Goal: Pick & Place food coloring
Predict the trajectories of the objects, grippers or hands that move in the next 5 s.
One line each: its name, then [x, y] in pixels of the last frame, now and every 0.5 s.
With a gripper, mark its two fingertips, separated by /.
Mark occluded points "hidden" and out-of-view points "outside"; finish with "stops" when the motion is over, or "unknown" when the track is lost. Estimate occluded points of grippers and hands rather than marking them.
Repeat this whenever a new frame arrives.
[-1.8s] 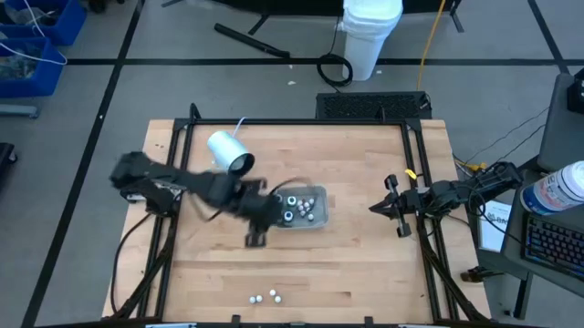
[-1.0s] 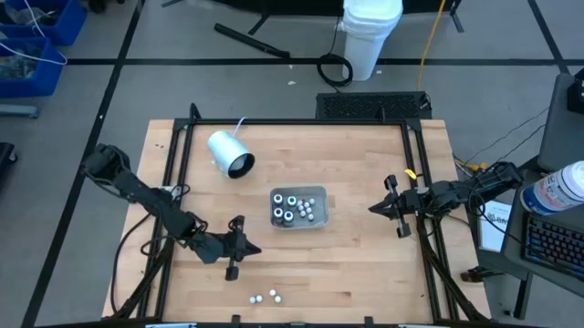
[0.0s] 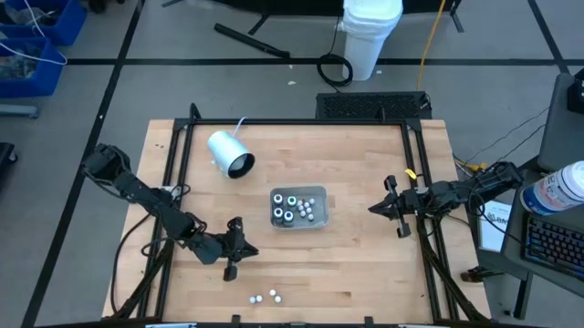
robot's left gripper: [259, 252]/[259, 255] [259, 253]/[258, 253] [257, 259]/[257, 260] [258, 296]/[258, 298] [253, 297]/[254, 313] [252, 291]/[253, 311] [251, 292]/[253, 311] [252, 293]/[253, 312] [255, 293]/[257, 312] [256, 291]/[258, 310] [255, 292]/[257, 307]

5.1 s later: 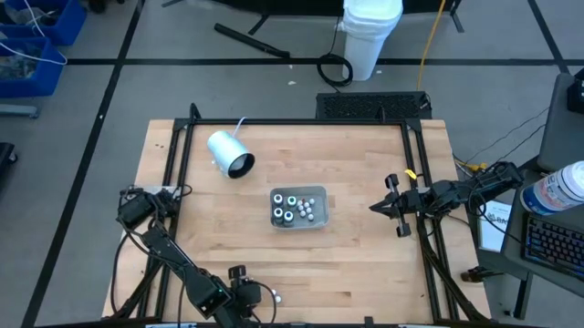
robot's left gripper: [255, 293]/[257, 306] [253, 300]/[254, 305] [253, 301]/[254, 305] [254, 302]/[255, 308] [258, 292]/[261, 308] [258, 293]/[260, 305] [258, 297]/[259, 302] [253, 301]/[254, 306] [255, 280]/[255, 286] [284, 256]/[284, 261] [317, 230]/[317, 235]

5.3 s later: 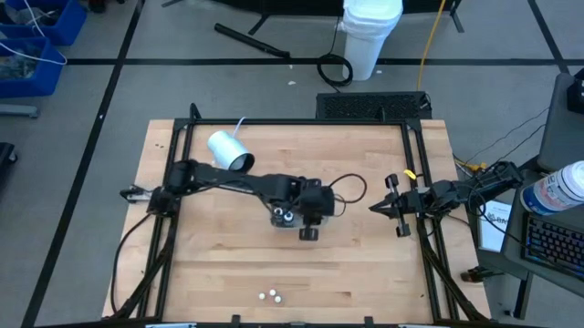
robot's left gripper: [323, 213]/[323, 218] [320, 204]/[320, 209] [319, 206]/[319, 211] [318, 207]/[318, 212] [318, 206]/[318, 213] [324, 200]/[324, 212] [286, 223]/[286, 229] [270, 252]/[270, 253] [264, 255]/[264, 256] [262, 280]/[262, 281] [261, 287]/[262, 298]

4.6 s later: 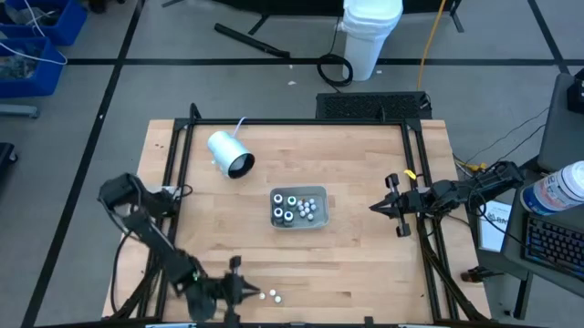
small white-capped food coloring bottle: [262, 296] [262, 296] [262, 296] [262, 296] [262, 296] [262, 296] [265, 285] [269, 268] [279, 247] [309, 217] hidden
robot's left gripper: [261, 290]/[261, 292] [260, 289]/[261, 301] [260, 287]/[261, 303] [264, 289]/[264, 305] [266, 291]/[266, 307] [267, 290]/[267, 303] [266, 295]/[266, 300] [263, 286]/[262, 292] [286, 241]/[287, 248] [321, 212]/[322, 218] [323, 206]/[324, 211]

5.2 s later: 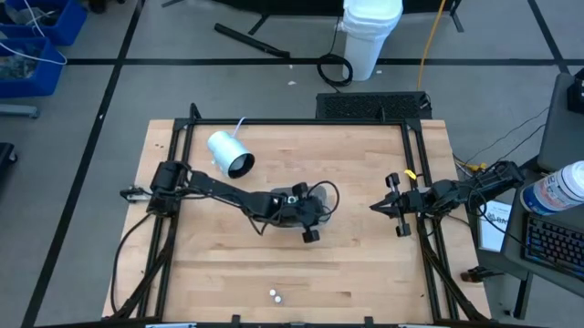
robot's left gripper: [323, 207]/[324, 213] [319, 210]/[320, 215] [320, 212]/[320, 218] [320, 213]/[320, 219] [319, 210]/[319, 216] [319, 213]/[319, 218] [320, 211]/[320, 220] [319, 226]/[317, 237] [279, 290]/[279, 291] [281, 299]/[277, 307] [277, 286]/[271, 300]

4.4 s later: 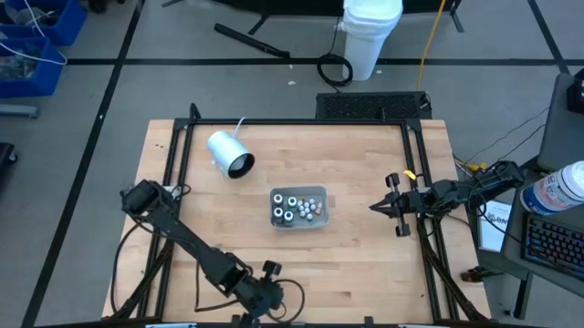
robot's left gripper: [281, 300]/[279, 305] [278, 289]/[272, 304] [279, 286]/[272, 300] [279, 286]/[273, 300] [279, 286]/[273, 300] [279, 286]/[273, 300] [279, 287]/[273, 301] [279, 289]/[273, 303] [274, 290]/[272, 295] [276, 291]/[275, 294] [279, 285]/[279, 288]

